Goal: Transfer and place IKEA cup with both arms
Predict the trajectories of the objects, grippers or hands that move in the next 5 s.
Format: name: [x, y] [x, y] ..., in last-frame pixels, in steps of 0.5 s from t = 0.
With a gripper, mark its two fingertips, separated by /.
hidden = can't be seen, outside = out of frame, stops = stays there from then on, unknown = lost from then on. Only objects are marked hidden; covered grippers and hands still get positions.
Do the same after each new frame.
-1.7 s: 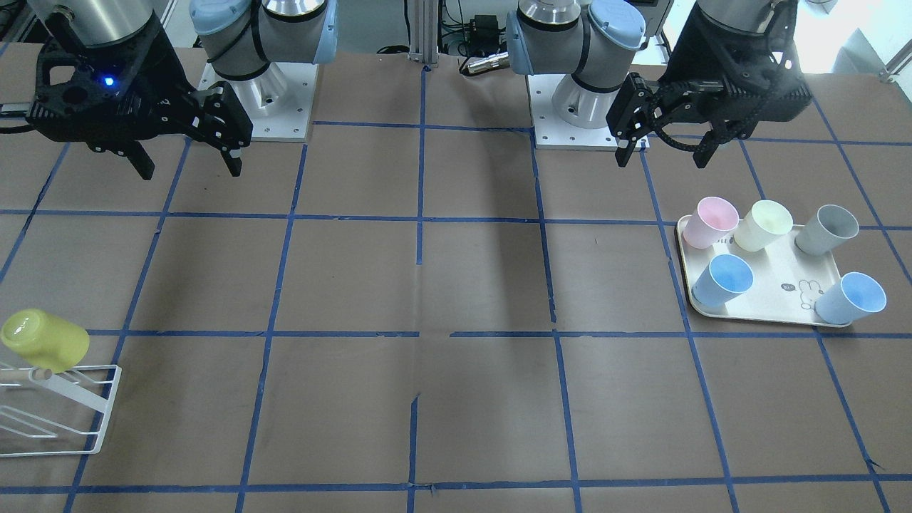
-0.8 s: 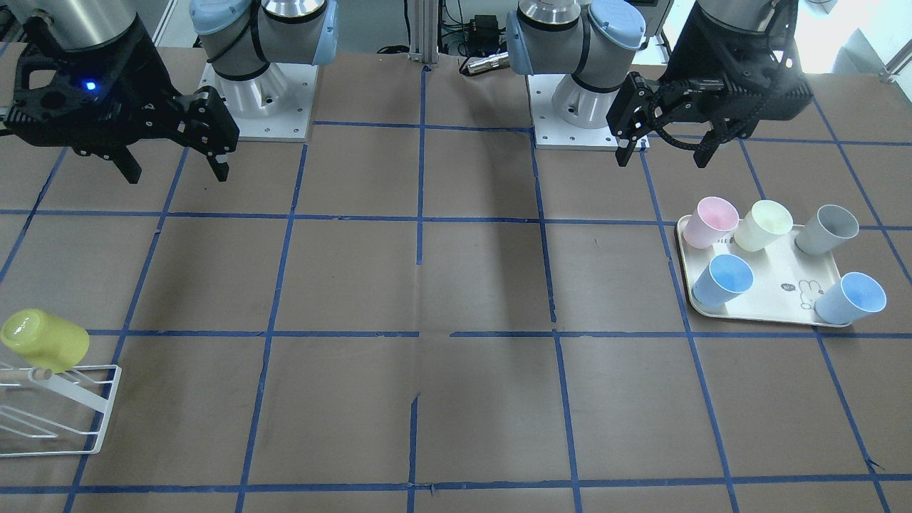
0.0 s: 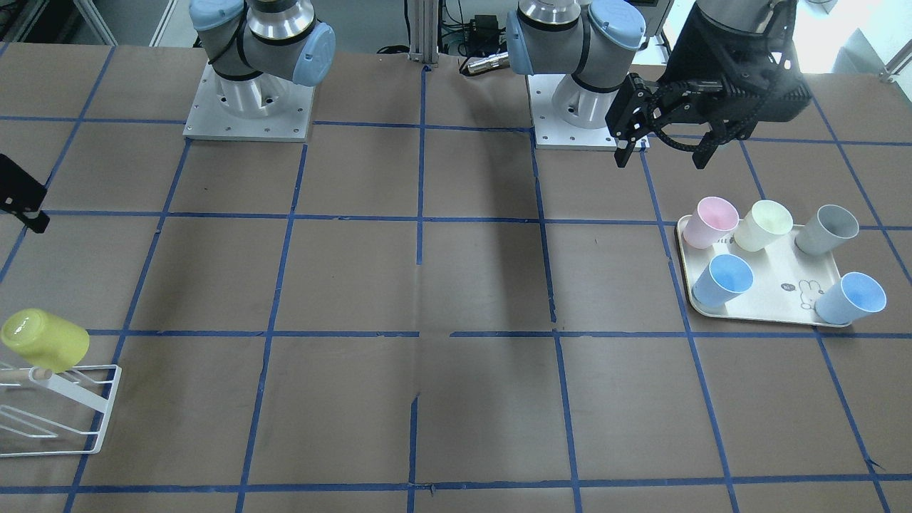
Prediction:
yellow cup: [44, 339] [44, 339] [44, 339] [44, 339] [44, 339] [42, 336] [33, 324] [25, 311] [30, 283] [78, 203] [190, 166]
robot's left gripper: [693, 165]/[622, 164] [693, 166]/[622, 164] [692, 165]/[621, 164] [691, 165]/[620, 164] [690, 166]/[620, 164] [690, 165]/[619, 164] [690, 165]/[619, 164] [691, 164]/[621, 163] [682, 163]/[612, 159] [664, 153]/[602, 144] [660, 138]/[619, 119]
robot's right gripper: [43, 227]/outside [38, 287]/outside [53, 304]/outside [56, 312]/outside [66, 318]/[2, 319] [66, 321]/[8, 322] [60, 323]/[17, 323] [43, 315]/outside [27, 253]/outside [80, 170]/[35, 174] [194, 139]/[171, 156]

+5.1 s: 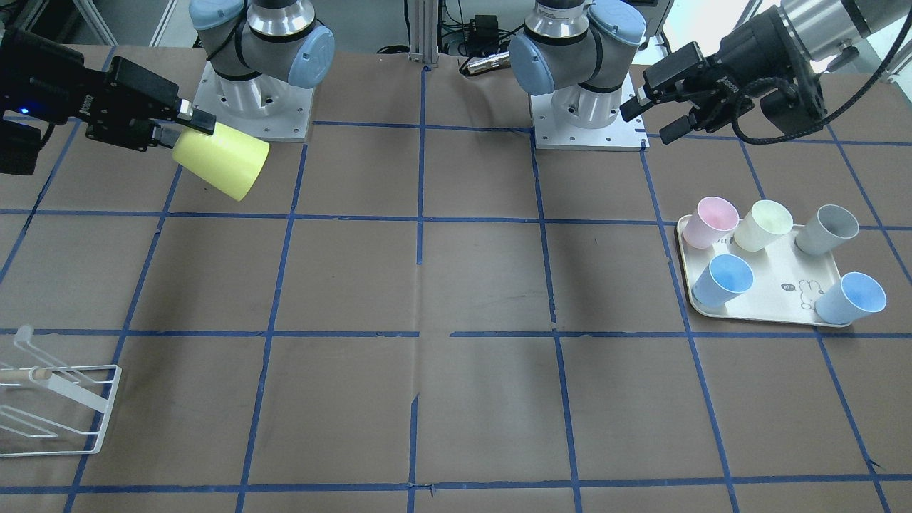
yellow cup: [222, 158] [271, 107] [320, 65] [360, 49] [362, 50] [362, 49] [362, 47] [362, 46] [363, 44] [365, 41] [371, 46]
robot's left gripper: [656, 140]/[620, 119] [577, 162]/[561, 138] [471, 142]/[464, 106] [427, 130]/[434, 94] [399, 103]/[407, 61] [386, 91]/[395, 45] [384, 91]/[396, 40] [381, 92]/[392, 46] [374, 79]/[379, 55] [374, 66]/[375, 64] [375, 61]/[375, 60]
robot's right gripper: [214, 128]/[197, 146] [252, 81]/[252, 99] [309, 33]/[308, 52] [343, 18]/[340, 43] [344, 20]/[341, 45] [345, 19]/[341, 44] [345, 17]/[341, 42] [345, 17]/[341, 41] [345, 17]/[341, 42] [339, 12]/[335, 45] [337, 10]/[333, 47]

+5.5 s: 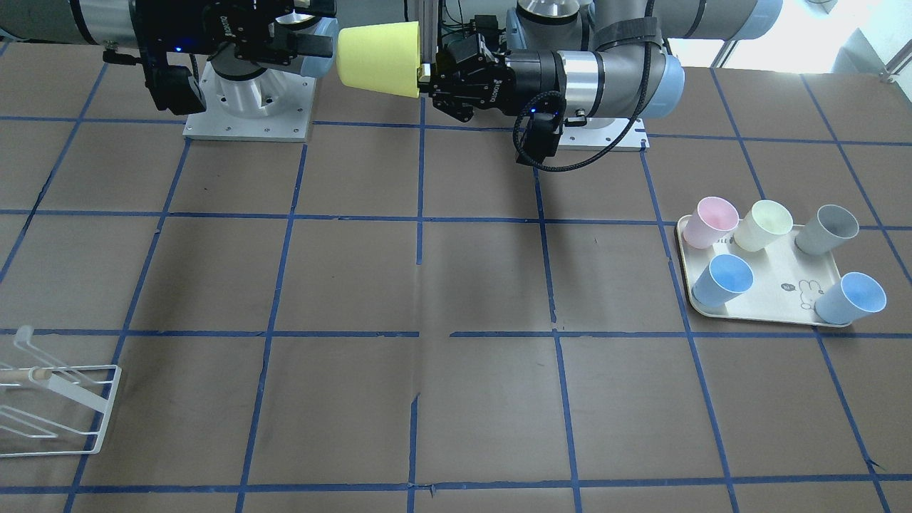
yellow cup: [379, 58] [426, 118] [489, 175] [582, 231] [698, 232] [793, 239] [826, 264] [809, 273] [792, 282] stops
robot's left gripper: [393, 81]/[393, 80] [439, 126]/[438, 125] [499, 195]/[499, 195] [600, 237]/[599, 237] [726, 239]/[724, 239] [832, 239]/[830, 238] [851, 271]/[850, 271] [829, 287]/[828, 286] [813, 288]/[811, 288] [811, 294]/[808, 293] [826, 299]/[800, 290]
robot's right gripper: [337, 11]/[333, 47] [337, 11]/[333, 47] [337, 11]/[333, 48] [336, 12]/[333, 49] [332, 31]/[318, 64] [300, 95]/[266, 110] [257, 127]/[210, 135] [205, 163]/[148, 163] [187, 192]/[123, 182] [234, 189]/[163, 182] [252, 167]/[179, 165]

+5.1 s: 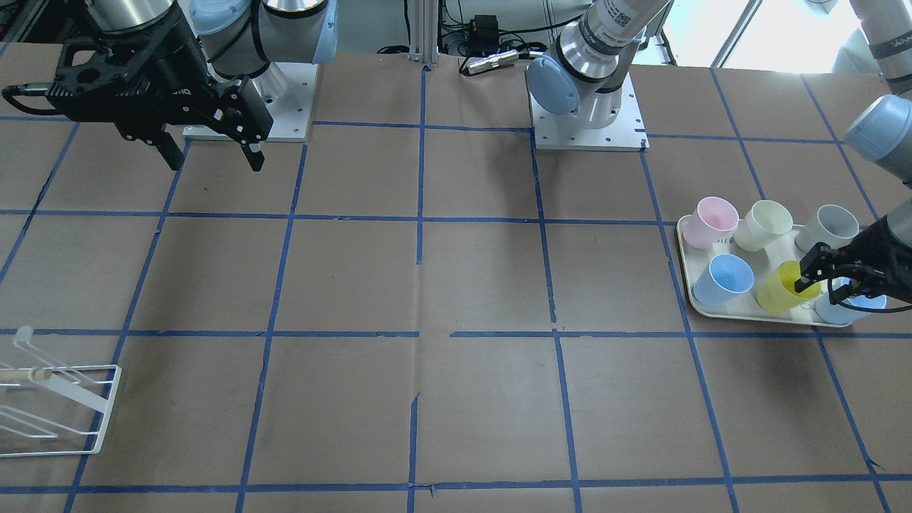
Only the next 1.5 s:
robot's left gripper: [830, 299]/[797, 288] [819, 292]/[781, 280] [763, 285]/[710, 278] [701, 257]/[636, 256]

